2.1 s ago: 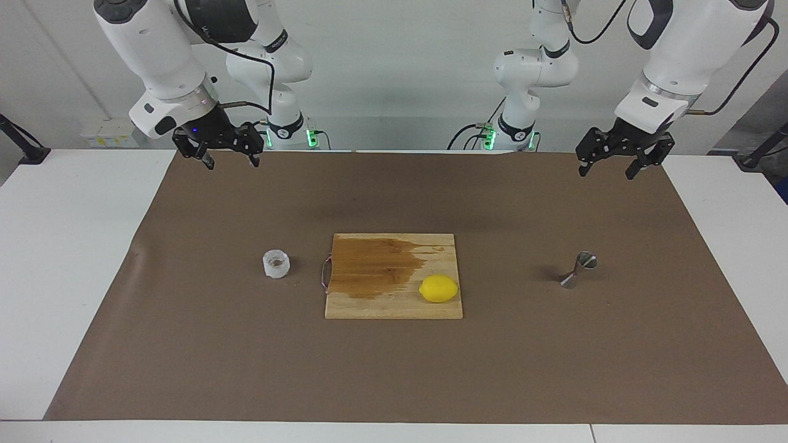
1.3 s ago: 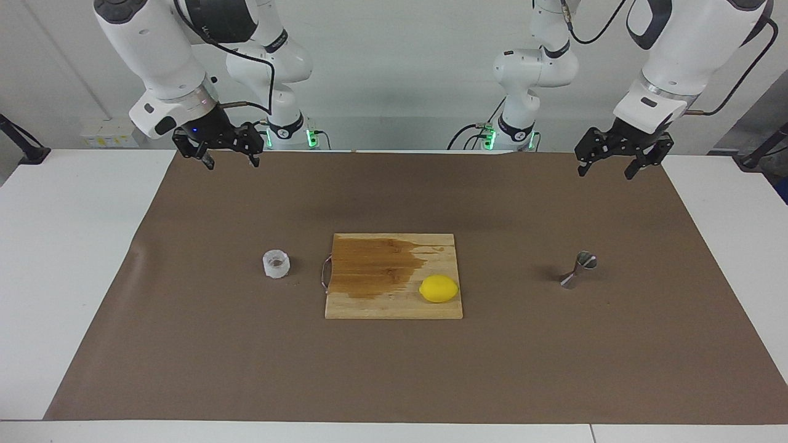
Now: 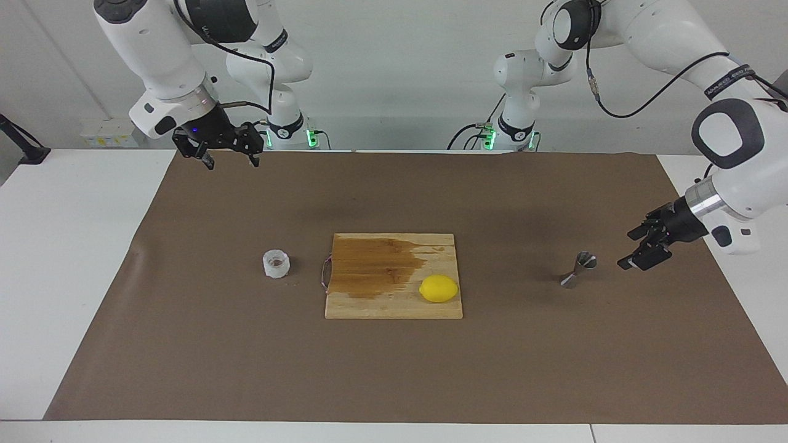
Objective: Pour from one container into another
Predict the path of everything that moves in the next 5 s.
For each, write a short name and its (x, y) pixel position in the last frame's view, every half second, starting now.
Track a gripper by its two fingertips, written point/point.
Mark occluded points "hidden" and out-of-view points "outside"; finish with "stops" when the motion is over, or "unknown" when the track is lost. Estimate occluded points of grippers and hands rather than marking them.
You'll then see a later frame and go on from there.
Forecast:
metal jigger: (577, 269) (577, 269) (577, 269) (577, 269) (577, 269) (577, 269) (578, 269) (578, 264) (537, 242) (496, 235) (433, 226)
robot's left gripper: (624, 264)/(633, 238) (659, 290)/(651, 260) (648, 310)/(632, 278) (621, 297)/(604, 266) (595, 288)/(578, 258) (581, 284)/(563, 257) (571, 275)/(568, 272) (566, 266)/(564, 263) (517, 248)/(516, 245) (455, 235)/(454, 232) (406, 234)/(405, 230)

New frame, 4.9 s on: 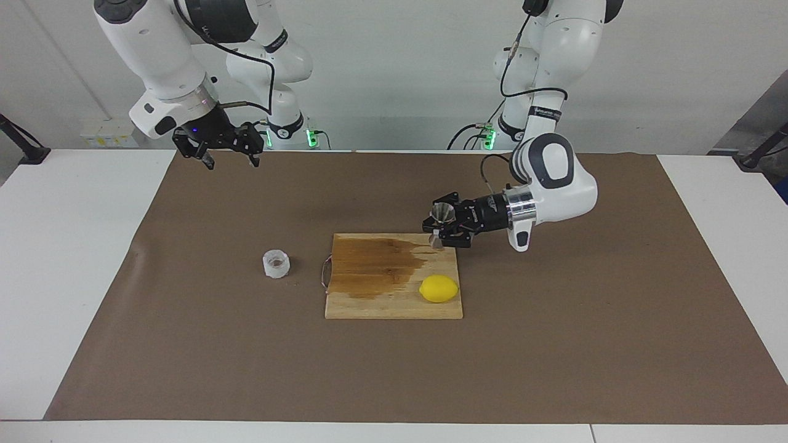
metal jigger: (440, 224) (417, 232) (406, 239) (398, 258) stops
robot's left gripper: (420, 230)/(419, 227) (388, 240)/(388, 237) (387, 255)/(386, 252) (380, 263)/(380, 260) (379, 263)/(378, 260) (382, 274)/(381, 248) (386, 271)/(385, 241) (392, 252)/(399, 226) (412, 230)/(429, 213) (466, 213)/(493, 210) (526, 199)/(562, 202)

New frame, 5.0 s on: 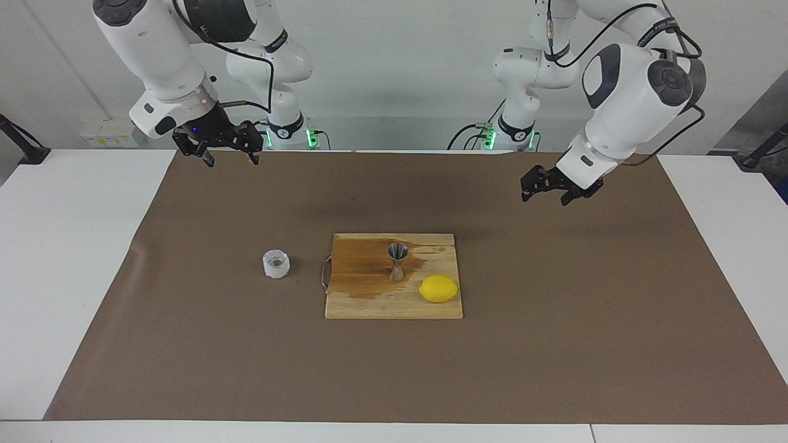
small translucent cup: (276, 263) (276, 263) (276, 263) (276, 263) (276, 263) (276, 263) (278, 263) (296, 261) (334, 248) (362, 242) (380, 240)
robot's left gripper: (527, 198)/(563, 202) (585, 186)/(624, 187) (635, 173)/(677, 174) (639, 161)/(683, 162) (633, 162)/(676, 164) stops
robot's right gripper: (213, 162)/(255, 160) (209, 158)/(251, 153) (187, 186)/(222, 161) (216, 240)/(230, 207) (256, 269)/(263, 237) (270, 277)/(276, 246) (280, 273)/(283, 255) (297, 273)/(299, 257) (344, 257)/(347, 239) (361, 255)/(364, 238) (378, 252)/(378, 237)

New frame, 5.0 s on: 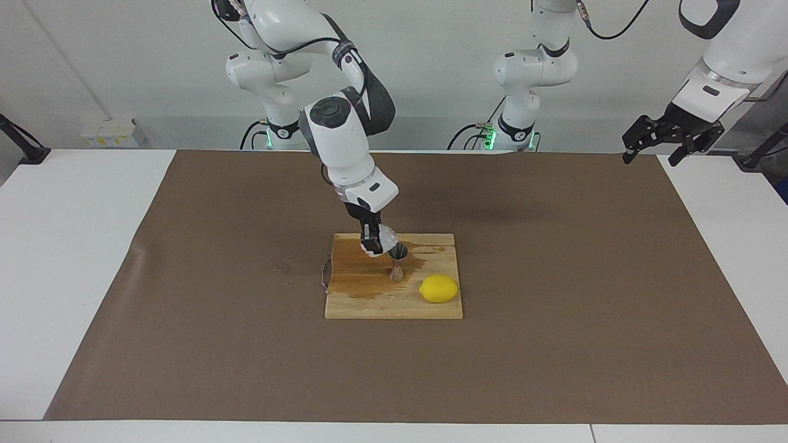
small translucent cup: (380, 240) (376, 242) (376, 244) (376, 245) (379, 244) (375, 246) (360, 252) (339, 258) (304, 266) (284, 273) (284, 273)
robot's right gripper: (378, 252)/(378, 237) (376, 253)/(375, 239) (376, 254)/(374, 240) (376, 255)/(374, 241) (377, 256)/(376, 242) (377, 257)/(376, 241) (356, 266)/(358, 249) (309, 274)/(313, 258) (285, 283)/(289, 267) (274, 282)/(283, 253) (254, 251)/(273, 219)

